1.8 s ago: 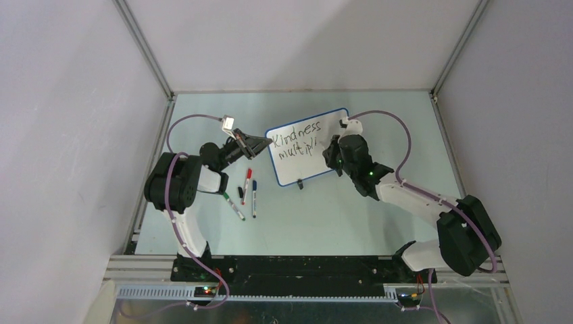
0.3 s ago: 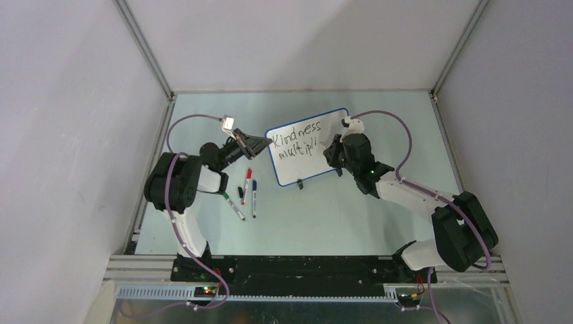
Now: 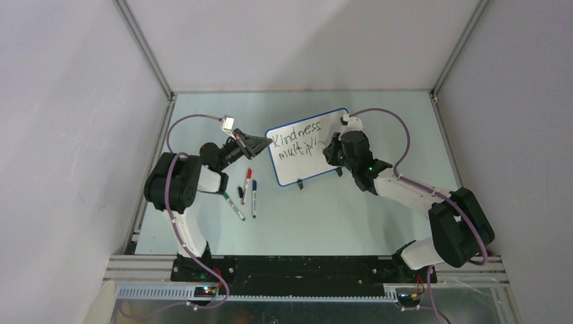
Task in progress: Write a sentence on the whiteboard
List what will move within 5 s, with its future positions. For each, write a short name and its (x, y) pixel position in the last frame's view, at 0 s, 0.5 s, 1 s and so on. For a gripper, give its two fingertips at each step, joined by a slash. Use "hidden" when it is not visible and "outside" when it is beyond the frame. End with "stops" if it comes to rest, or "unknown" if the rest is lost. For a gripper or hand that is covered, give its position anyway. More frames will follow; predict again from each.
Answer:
robot's right gripper: (326, 150)/(327, 150) (327, 149)/(328, 150) (329, 148)/(330, 148) (328, 146)/(330, 146) (326, 146)/(328, 146) (324, 150)/(326, 150) (327, 153)/(328, 153) (329, 151)/(330, 151) (335, 144)/(336, 144) stops

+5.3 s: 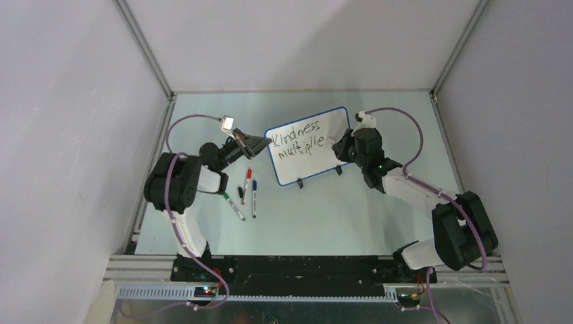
black marker: (340, 144) (340, 142) (340, 142) (339, 143) (338, 145) (340, 145) (340, 147) (338, 149) (345, 153) (351, 160) (351, 176)
robot's left gripper: (271, 139)/(271, 139) (271, 139)/(271, 139) (271, 139)/(271, 139) (271, 139)/(271, 139) (271, 139)/(271, 139) (271, 139)/(271, 139) (271, 139)/(271, 139) (271, 139)/(271, 139) (268, 140)/(270, 141) (255, 149)/(260, 151) (240, 166)/(260, 166)
robot's right gripper: (335, 146)/(336, 146) (334, 144)/(335, 144) (333, 144)/(334, 144) (332, 144)/(333, 144) (332, 147)/(333, 147) (334, 147)/(336, 148) (335, 150)/(337, 150) (331, 152)/(333, 152) (338, 150)/(339, 150) (344, 157)/(345, 157) (344, 171)/(345, 171)

